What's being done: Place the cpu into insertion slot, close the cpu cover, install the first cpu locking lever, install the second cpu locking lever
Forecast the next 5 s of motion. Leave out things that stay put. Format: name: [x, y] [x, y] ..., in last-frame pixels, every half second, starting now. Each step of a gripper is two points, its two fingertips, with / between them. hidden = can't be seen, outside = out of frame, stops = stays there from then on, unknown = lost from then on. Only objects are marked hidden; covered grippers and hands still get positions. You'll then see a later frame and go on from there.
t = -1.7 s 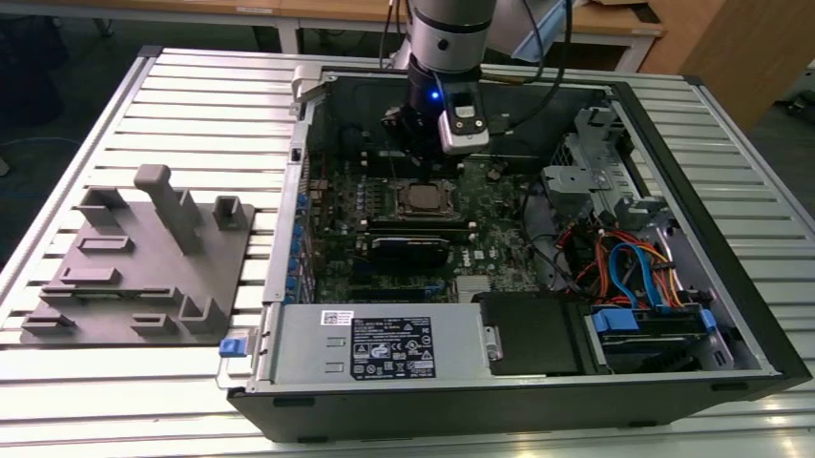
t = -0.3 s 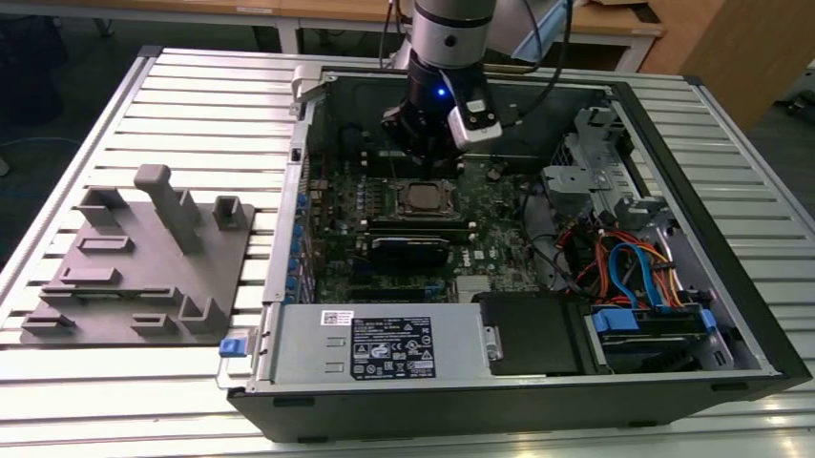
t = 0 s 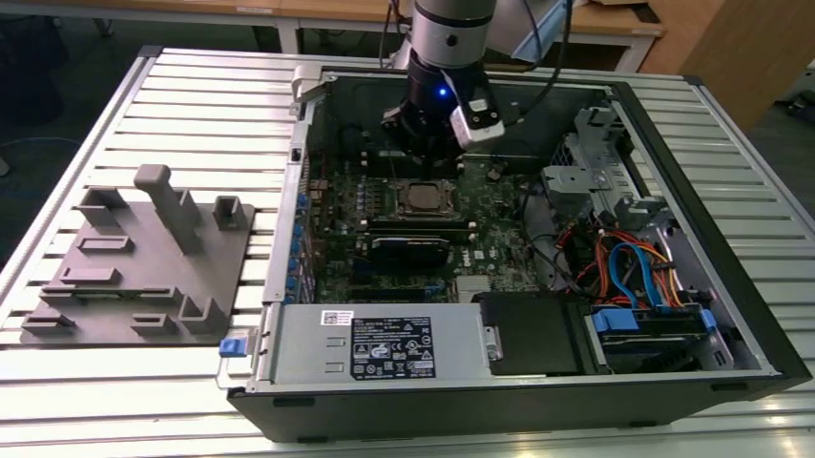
gripper: [423, 182]/[423, 182] [422, 182]/[421, 182] [416, 181]/[416, 181] [414, 181]/[414, 181] [414, 181]/[414, 181] [412, 181]/[412, 181] [408, 181]/[408, 181] [404, 182]/[404, 181] [397, 181]/[397, 181] stops

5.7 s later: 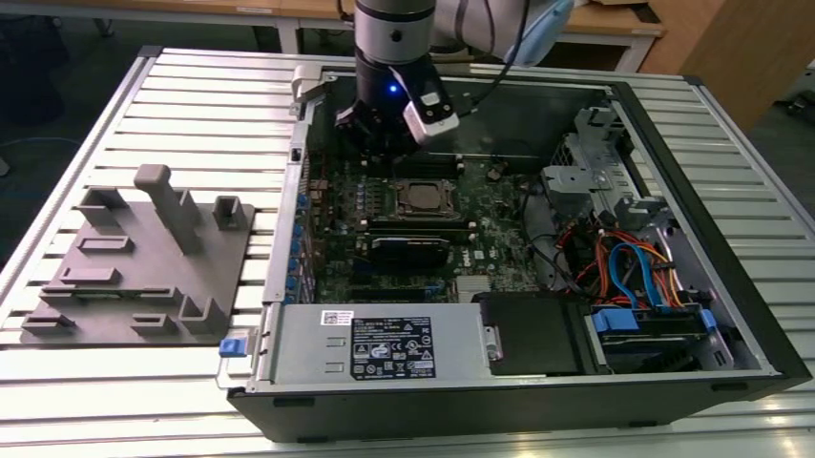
gripper: [386, 180]/[386, 180] [384, 177]/[384, 177] [384, 173]/[384, 173] [383, 170]/[382, 170] [381, 167]/[381, 167] [380, 164]/[380, 164] [380, 159]/[380, 159] stops

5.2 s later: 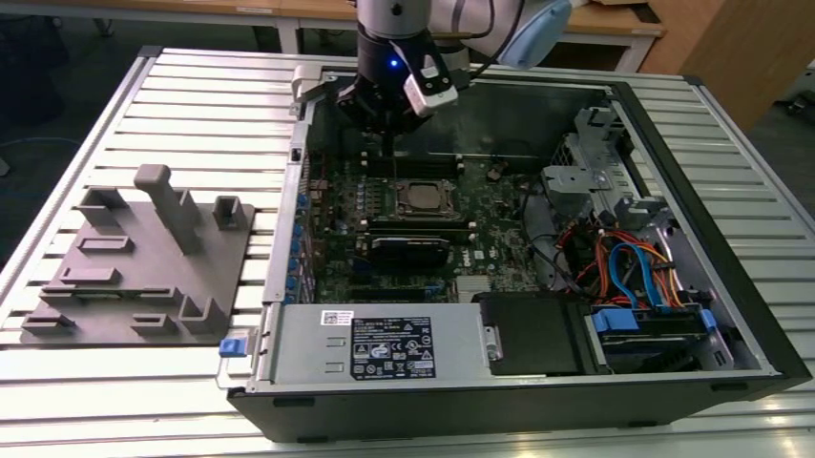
metal CPU locking lever: [395, 165] [395, 165] [396, 165] [397, 165] [398, 164] [406, 166] [419, 168] stops
gripper: [386, 158]/[386, 158] [387, 159]/[387, 159] [389, 159]/[389, 159] [391, 159]/[391, 159] [392, 159]/[392, 159] [394, 159]/[394, 159] [397, 159]/[397, 159] stops

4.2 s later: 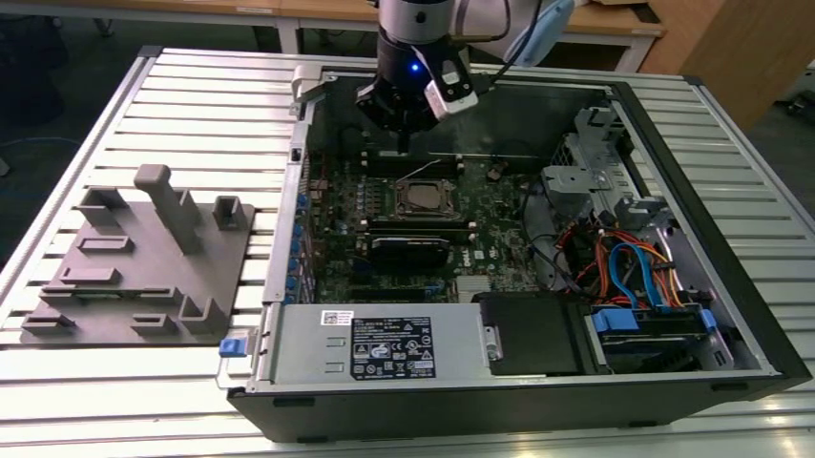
gripper: [401, 154]/[401, 154] [402, 156]/[402, 156] [404, 157]/[404, 157] [407, 158]/[407, 158] [409, 160]/[409, 160] [410, 162]/[410, 162] [412, 163]/[412, 163] [413, 164]/[412, 164] [414, 165]/[414, 165] stops

